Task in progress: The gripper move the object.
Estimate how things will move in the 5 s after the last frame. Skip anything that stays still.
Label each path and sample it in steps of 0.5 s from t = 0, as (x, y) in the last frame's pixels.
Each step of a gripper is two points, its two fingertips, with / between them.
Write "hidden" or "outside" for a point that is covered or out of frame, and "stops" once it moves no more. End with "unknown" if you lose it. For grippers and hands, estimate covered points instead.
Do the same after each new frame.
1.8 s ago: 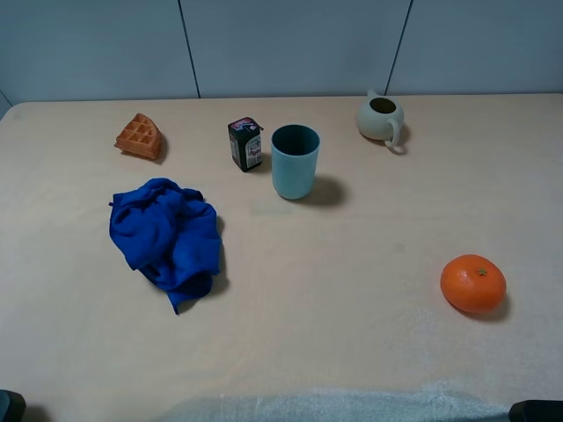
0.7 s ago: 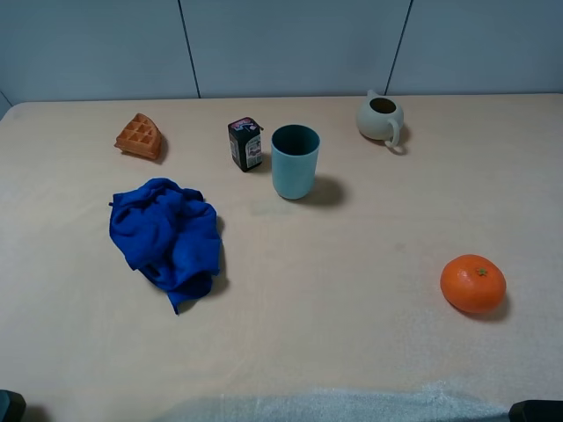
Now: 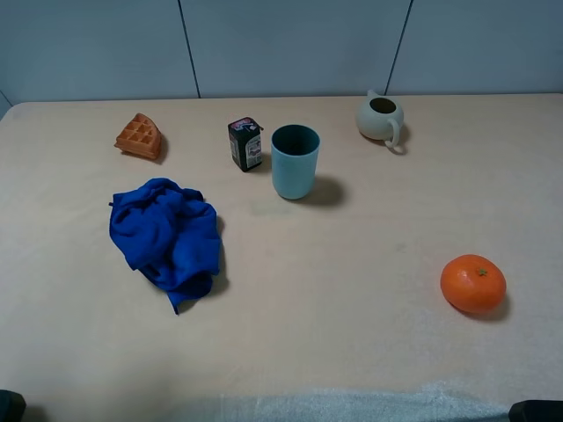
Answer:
black robot gripper: outside outside (0, 139)/(15, 113) (6, 125)/(51, 103) (12, 111)/(87, 93) (37, 115)/(114, 99) (68, 125)/(138, 111) (95, 134)/(158, 122) (109, 140)/(170, 130) (111, 144)/(172, 133) (112, 150)/(171, 139)

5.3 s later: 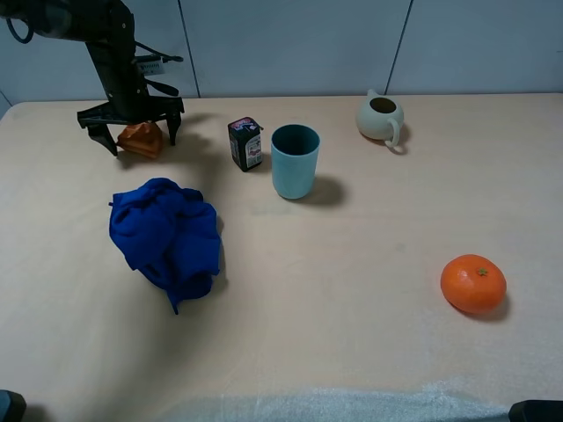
brown waffle wedge: (141, 137) (141, 131) (141, 124) (142, 118) (151, 93) (165, 71) (204, 56) (252, 69) (298, 95) (339, 125) (349, 158)
black robot gripper: (116, 156)/(172, 145) (117, 149)/(171, 139) (118, 142)/(169, 133) (120, 136)/(167, 127) (128, 111)/(178, 103) (141, 91)/(194, 83) (178, 73)/(234, 69) (223, 82)/(281, 83) (266, 103)/(327, 110) (305, 127)/(368, 143) (316, 157)/(375, 179)

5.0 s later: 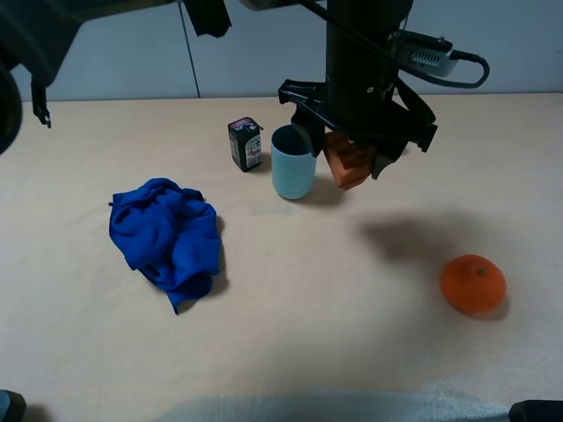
brown waffle wedge: (349, 158) (353, 178) (357, 192) (357, 200) (358, 202) (360, 204) (362, 210) stops
black robot gripper: (316, 157)/(375, 179) (322, 174)/(376, 196) (328, 187)/(378, 209) (329, 194)/(377, 216) (330, 196)/(379, 218) (330, 196)/(383, 219) (328, 196)/(385, 221) (329, 188)/(389, 214) (340, 167)/(404, 192) (360, 129)/(431, 155) (353, 90)/(430, 119)

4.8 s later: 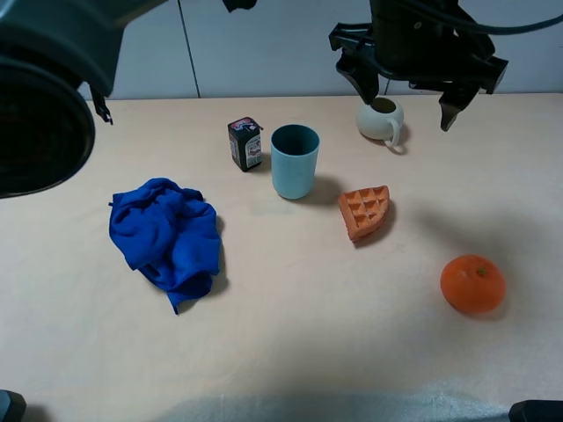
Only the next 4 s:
black robot gripper: (369, 104)/(444, 131) (319, 61)/(398, 93) (246, 32)/(325, 74) (140, 49)/(197, 89) (0, 141)/(51, 160) outside outside outside outside

